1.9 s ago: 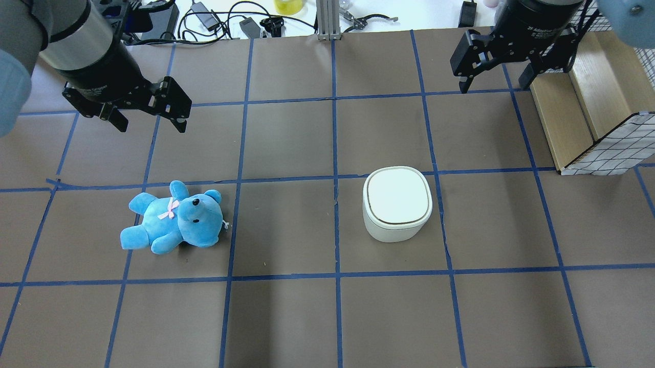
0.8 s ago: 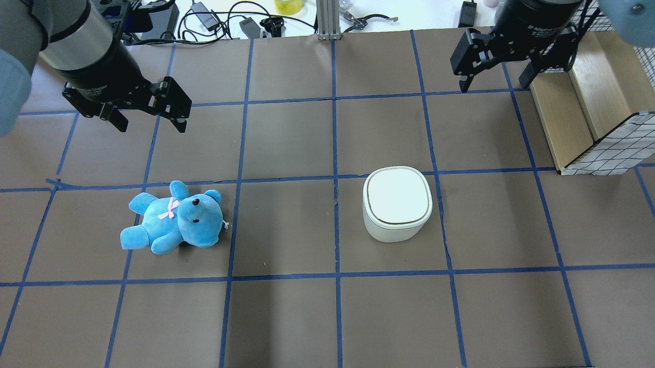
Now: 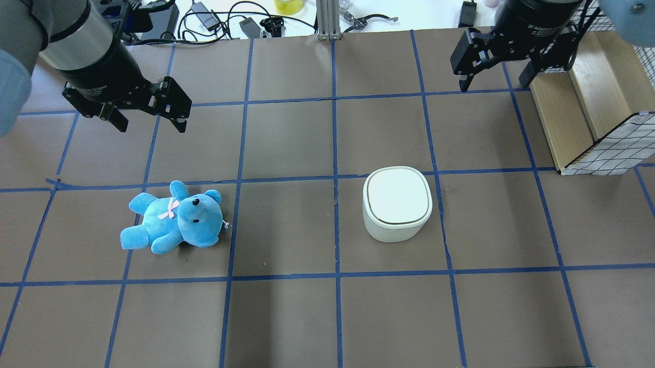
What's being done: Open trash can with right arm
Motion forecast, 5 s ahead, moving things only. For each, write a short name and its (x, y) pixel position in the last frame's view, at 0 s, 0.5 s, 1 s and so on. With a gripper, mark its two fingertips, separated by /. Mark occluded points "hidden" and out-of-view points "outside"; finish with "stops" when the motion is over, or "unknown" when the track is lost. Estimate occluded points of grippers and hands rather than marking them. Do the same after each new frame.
robot's right gripper: (465, 87)/(521, 83) (416, 93)/(472, 90) (351, 129)/(384, 124) (348, 172)/(348, 172) (365, 198)/(365, 198) (399, 184)/(399, 184) (411, 181)/(411, 181) (408, 182)/(408, 182) (413, 171)/(413, 171) (415, 171)/(416, 171) (408, 177)/(408, 177)

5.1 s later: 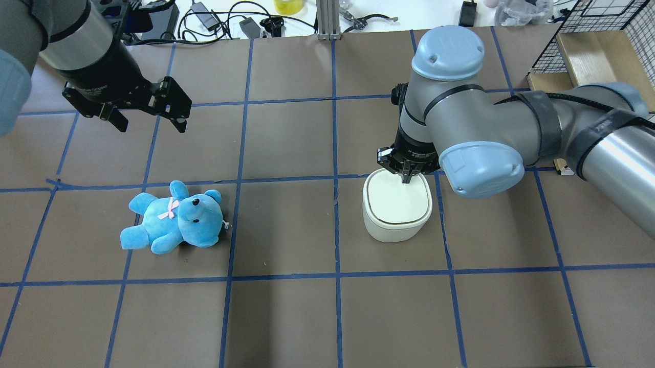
robot's right gripper: (407, 178)/(407, 178) (406, 181)/(406, 181) (407, 178)/(407, 178) (407, 185)/(407, 185) (406, 187)/(406, 187) (406, 179)/(407, 179) (410, 170)/(410, 170) (419, 143)/(419, 143) (429, 124)/(429, 124) (440, 106)/(451, 105) (459, 92)/(509, 83)

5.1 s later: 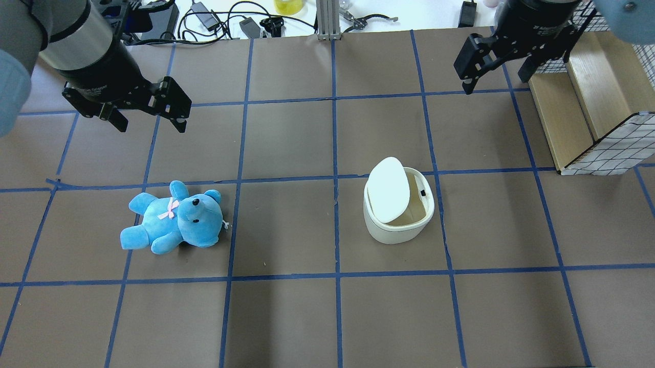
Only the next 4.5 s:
robot's right gripper: (467, 89)/(519, 79) (485, 82)/(538, 72) (481, 80)/(534, 72) (467, 82)/(521, 76) (464, 84)/(517, 74) (463, 92)/(516, 82) stops

